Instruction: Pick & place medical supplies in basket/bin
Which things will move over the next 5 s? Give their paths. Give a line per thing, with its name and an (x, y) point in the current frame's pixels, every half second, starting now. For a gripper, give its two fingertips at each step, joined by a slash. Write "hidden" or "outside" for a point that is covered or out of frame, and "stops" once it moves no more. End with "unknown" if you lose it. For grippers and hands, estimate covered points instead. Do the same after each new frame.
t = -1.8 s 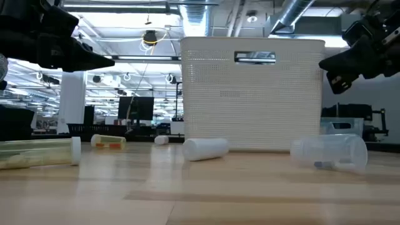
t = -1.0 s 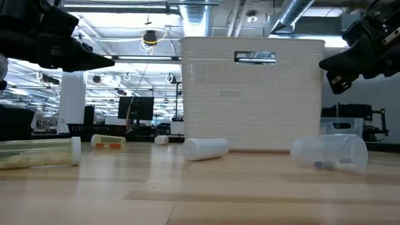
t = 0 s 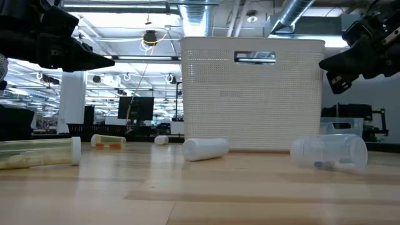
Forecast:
robot's left gripper: (114, 65)/(114, 65) (116, 57)/(116, 57) (118, 37)/(118, 37) (115, 20)/(115, 20) (116, 24)/(116, 24) (111, 13)/(111, 13) (111, 10)/(111, 10) (111, 6)/(111, 6) (111, 6)/(111, 6) (110, 5)/(110, 5) outside
robot's right gripper: (320, 66)/(320, 66) (320, 66)/(320, 66) (320, 66)/(320, 66) (320, 66)/(320, 66) (319, 62)/(319, 62) (317, 42)/(317, 42) outside outside outside outside outside

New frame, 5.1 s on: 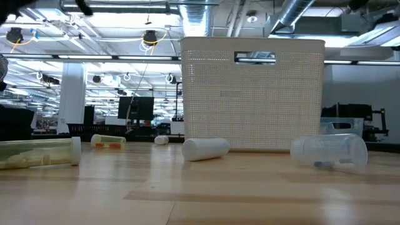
small amber bottle with orange pills: (108, 142) (108, 142) (108, 142) (108, 142) (108, 142) (108, 142) (115, 122) (116, 114) (112, 114) (109, 115) hidden
robot's left gripper: outside (112, 47)/(106, 32) (103, 84)/(87, 75) (117, 120)/(106, 121) (107, 134)/(96, 136) (104, 146)/(96, 149) (109, 133)/(108, 134) (111, 102)/(115, 100) (102, 111)/(107, 109) (108, 117)/(113, 115) (110, 123)/(118, 120)

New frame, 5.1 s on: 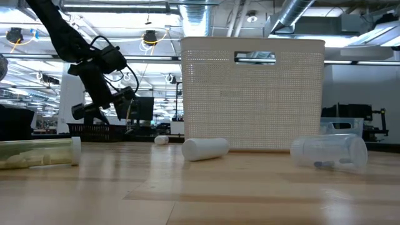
long amber pill bottle with white cap: (35, 154) (35, 154) (35, 154) (35, 154) (35, 154) (35, 154) (34, 154) (33, 153) (42, 135) (68, 89) (82, 99)
robot's left gripper: (110, 124)/(119, 120) (125, 102)/(133, 95) (150, 34)/(149, 17) outside (60, 89)/(39, 54) (58, 135)/(48, 117) (77, 155)/(69, 144) (72, 156)/(69, 148) (66, 155)/(64, 149) (94, 96)/(96, 88) (111, 73)/(118, 72)

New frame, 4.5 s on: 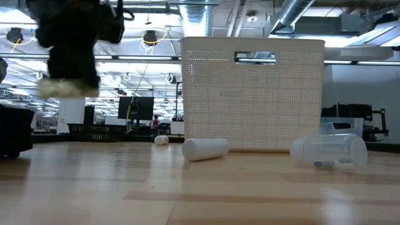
long amber pill bottle with white cap: (68, 89) (82, 99) (97, 109) hidden hidden hidden hidden hidden hidden hidden hidden
robot's left gripper: (94, 96)/(96, 88) (111, 73)/(118, 72) (101, 100)/(108, 102) (105, 117)/(111, 119) (104, 113)/(112, 115) (125, 89)/(131, 86) (145, 19)/(147, 10) (150, 0)/outside outside outside outside
robot's right gripper: outside outside outside outside outside outside outside outside (328, 69)/(356, 100) (337, 90)/(358, 109) (310, 143)/(329, 153)

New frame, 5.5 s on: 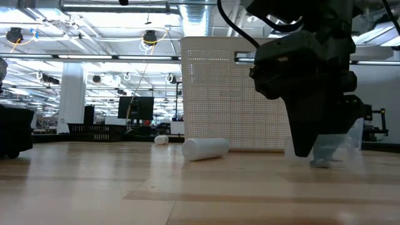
clear plastic bottle with capsules: (324, 152) (325, 150) (352, 133) hidden hidden hidden hidden hidden hidden hidden hidden
robot's left gripper: outside outside outside outside outside (82, 20)/(31, 3) (54, 49)/outside (5, 78)/outside (3, 92)/outside outside outside
robot's right gripper: (296, 159)/(315, 166) (311, 160)/(321, 165) outside outside outside outside outside outside outside outside outside

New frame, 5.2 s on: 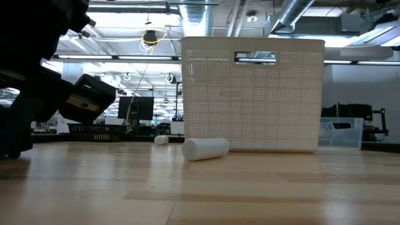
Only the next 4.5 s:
clear plastic bottle with capsules: hidden (59, 25) (132, 47) (145, 67) (126, 79) (115, 91) (106, 107) hidden hidden hidden
robot's left gripper: outside (64, 53)/(23, 35) (147, 53)/(140, 46) (133, 74)/(134, 71) (126, 82)/(131, 81) (106, 93)/(112, 93) (97, 108)/(105, 108) (91, 118)/(101, 117) (98, 117)/(113, 113) (124, 93)/(136, 84)
robot's right gripper: outside outside outside outside outside outside outside outside/(290, 3) stops

